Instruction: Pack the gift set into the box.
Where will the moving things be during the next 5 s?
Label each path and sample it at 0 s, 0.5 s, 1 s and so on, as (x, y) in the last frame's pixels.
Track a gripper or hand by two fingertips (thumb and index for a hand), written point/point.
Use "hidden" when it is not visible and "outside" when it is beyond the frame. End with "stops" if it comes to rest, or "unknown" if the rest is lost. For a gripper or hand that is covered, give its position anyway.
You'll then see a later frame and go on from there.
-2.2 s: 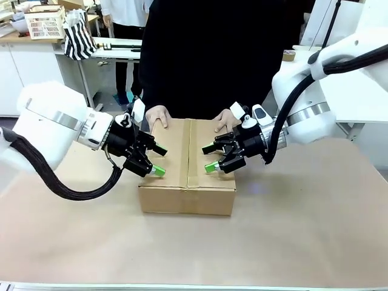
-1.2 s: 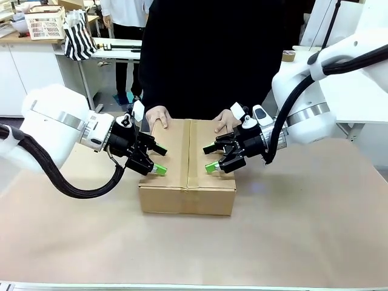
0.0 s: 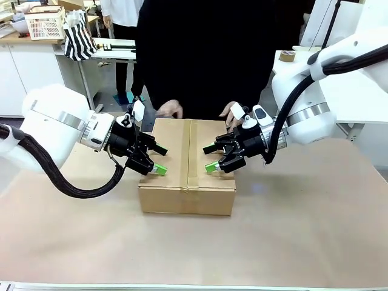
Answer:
brown packing tape roll: (287, 56) (287, 56) (287, 56) (292, 39) (252, 35) (217, 51) (210, 64) (202, 74) (196, 78) (198, 73) (199, 73)
hand on the left: (180, 117)/(165, 118) (234, 94)/(232, 95) (282, 58)/(286, 54) (290, 40)/(297, 44) (247, 28)/(254, 40) (211, 37)/(214, 52) (201, 50)/(205, 56) (196, 57)/(199, 59) (195, 60)/(197, 62) (199, 57)/(202, 59) (199, 56)/(201, 59)
hand on the right: (220, 116)/(227, 126) (244, 109)/(249, 116) outside (267, 72)/(272, 81) (245, 54)/(244, 66) (225, 49)/(214, 62) (217, 61)/(201, 72) (208, 67)/(191, 79) (201, 67)/(186, 83) (204, 66)/(188, 84) (205, 67)/(191, 86)

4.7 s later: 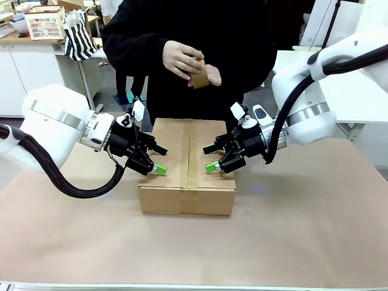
brown packing tape roll: (198, 72) (200, 75) (201, 79) (196, 87) (193, 106) (192, 125) (195, 136) (195, 136) (193, 136) (190, 125) (190, 113)
hand on the left: (200, 56)/(204, 58) (198, 56)/(199, 59) (196, 59)/(201, 65) (192, 77)/(195, 86) (193, 118)/(194, 128) (196, 161)/(194, 170) (199, 195)/(195, 205) (199, 202)/(194, 212) (206, 192)/(199, 206) (208, 188)/(194, 203) (210, 186)/(194, 202)
hand on the right: (204, 66)/(189, 84) (206, 68)/(192, 87) (207, 72)/(193, 91) (195, 71)/(192, 89) (188, 87)/(194, 104) (190, 111)/(195, 126) (190, 130)/(199, 143) (192, 131)/(201, 144) (194, 126)/(199, 140) (189, 114)/(196, 127) (187, 101)/(195, 112)

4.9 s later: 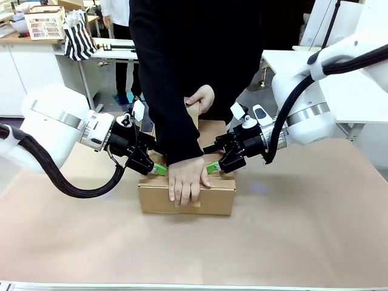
brown packing tape roll: (190, 115) (188, 105) (189, 112) (190, 120) (191, 123) (203, 116) hidden hidden hidden hidden hidden
hand on the left: (210, 186)/(194, 202) (210, 186)/(195, 202) (208, 186)/(195, 202) (206, 186)/(195, 202) (199, 145)/(194, 158) (193, 118)/(194, 127) outside outside outside outside (152, 130)/(149, 133)
hand on the right: (187, 102)/(195, 113) (186, 97)/(195, 105) (188, 109)/(198, 113) (191, 116)/(200, 120) (194, 116)/(202, 122) (198, 106)/(209, 117) outside outside outside outside (246, 133)/(250, 136)
robot's left gripper: (161, 187)/(163, 168) (161, 187)/(163, 168) (161, 187)/(163, 168) (161, 187)/(163, 168) (161, 187)/(163, 168) (161, 187)/(163, 168) (161, 187)/(163, 168) (161, 187)/(163, 168) (161, 187)/(163, 168) (165, 184)/(169, 166) (123, 150)/(135, 148)
robot's right gripper: (198, 167)/(199, 183) (198, 167)/(199, 183) (198, 167)/(199, 183) (198, 167)/(199, 183) (198, 167)/(199, 183) (198, 167)/(199, 183) (198, 167)/(199, 183) (198, 167)/(199, 183) (198, 167)/(199, 183) (195, 166)/(197, 180) (247, 152)/(239, 152)

